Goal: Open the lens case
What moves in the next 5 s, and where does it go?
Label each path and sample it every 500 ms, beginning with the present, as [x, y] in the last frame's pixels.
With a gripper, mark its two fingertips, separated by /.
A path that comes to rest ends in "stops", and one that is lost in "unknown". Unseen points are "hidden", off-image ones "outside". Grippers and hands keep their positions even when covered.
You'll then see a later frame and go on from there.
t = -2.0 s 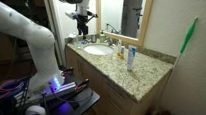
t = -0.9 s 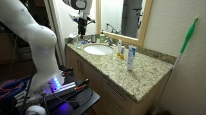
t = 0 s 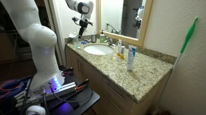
gripper: [80, 38]/[81, 36] [80, 42]/[83, 40] [78, 44]/[82, 44] [77, 46]/[82, 45] [77, 47]/[82, 46] [77, 48]/[82, 47] [77, 48]/[81, 47] [77, 48]/[81, 47] [78, 49]/[80, 48] [78, 49]/[80, 48] [76, 47]/[81, 46]

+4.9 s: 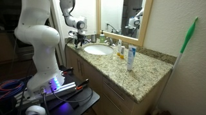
gripper: [77, 47]/[81, 46] [76, 47]/[80, 46] [77, 48]/[79, 47] [78, 47]/[78, 47] [80, 46]/[80, 46] [76, 43]/[78, 42] [68, 43]/[70, 42] [69, 48]/[71, 48] [71, 50]/[73, 50] [72, 50]/[74, 49] [75, 49]/[77, 48]

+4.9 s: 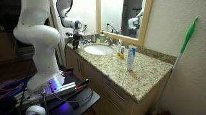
gripper: [74, 49]/[76, 48] [75, 49]/[77, 48] [74, 47]/[76, 46] [75, 44]/[77, 43] [79, 43]/[81, 40] [79, 43]/[81, 40] [79, 46]/[81, 43] [78, 47]/[80, 44] [78, 47]/[80, 45] stops

